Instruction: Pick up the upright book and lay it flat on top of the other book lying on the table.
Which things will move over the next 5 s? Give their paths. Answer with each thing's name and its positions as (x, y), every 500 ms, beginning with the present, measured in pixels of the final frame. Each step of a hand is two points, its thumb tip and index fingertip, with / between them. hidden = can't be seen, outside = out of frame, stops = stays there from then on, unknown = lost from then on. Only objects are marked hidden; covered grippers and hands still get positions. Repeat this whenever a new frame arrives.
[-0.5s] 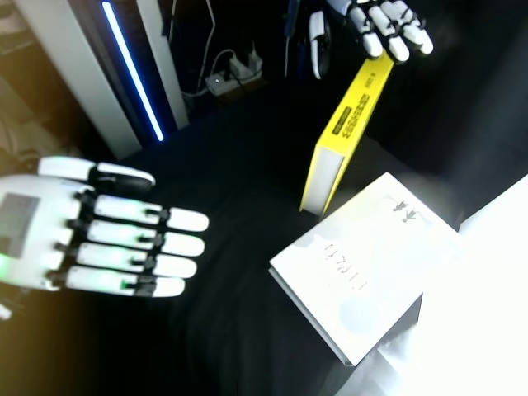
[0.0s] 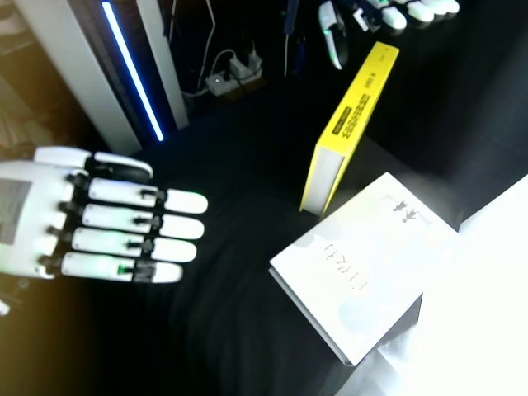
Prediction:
yellow book: (346, 130) (329, 120) (312, 111) (299, 109) (291, 117) (283, 125) (277, 131) (271, 132) (265, 133) (271, 132) (279, 130)
left robot hand: (151, 172)/(206, 204) (148, 158)/(207, 183) (145, 145)/(207, 161) (157, 136)/(217, 146) (189, 135)/(241, 138) (221, 134)/(264, 131) (238, 134)/(274, 127) (231, 134)/(262, 128) (224, 134)/(251, 129) (220, 122)/(247, 114) (216, 107)/(244, 96)
right robot hand: (340, 68)/(398, 27) (322, 60)/(372, 42) (303, 52)/(346, 58) (289, 49)/(326, 70) (282, 53)/(316, 78) (275, 57)/(306, 86) (272, 59)/(308, 79) (275, 58)/(328, 49) (277, 56)/(348, 19) (289, 50)/(360, 19) (304, 43)/(369, 26)

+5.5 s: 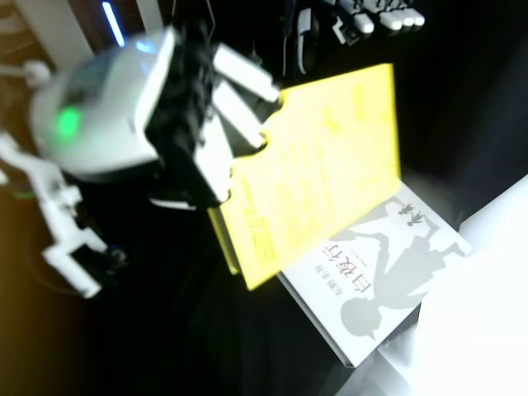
yellow book: (299, 169) (318, 219) (324, 241) (324, 249) (342, 250) (348, 237) (354, 224) (347, 219) (337, 215) (329, 213) (328, 212)
left robot hand: (241, 124)/(272, 109) (252, 153)/(282, 146) (264, 173)/(293, 167) (276, 188)/(304, 180) (312, 202)/(340, 200) (299, 203)/(338, 218) (286, 204)/(337, 235) (269, 196)/(332, 232) (252, 186)/(325, 223) (231, 168)/(313, 205) (196, 120)/(281, 148)
right robot hand: (303, 72)/(366, 31) (295, 77)/(356, 40) (288, 76)/(355, 40) (288, 74)/(353, 34) (291, 71)/(353, 28) (293, 69)/(356, 27) (296, 68)/(358, 26) (298, 69)/(359, 28) (300, 72)/(360, 30) (303, 73)/(361, 33) (306, 73)/(364, 36)

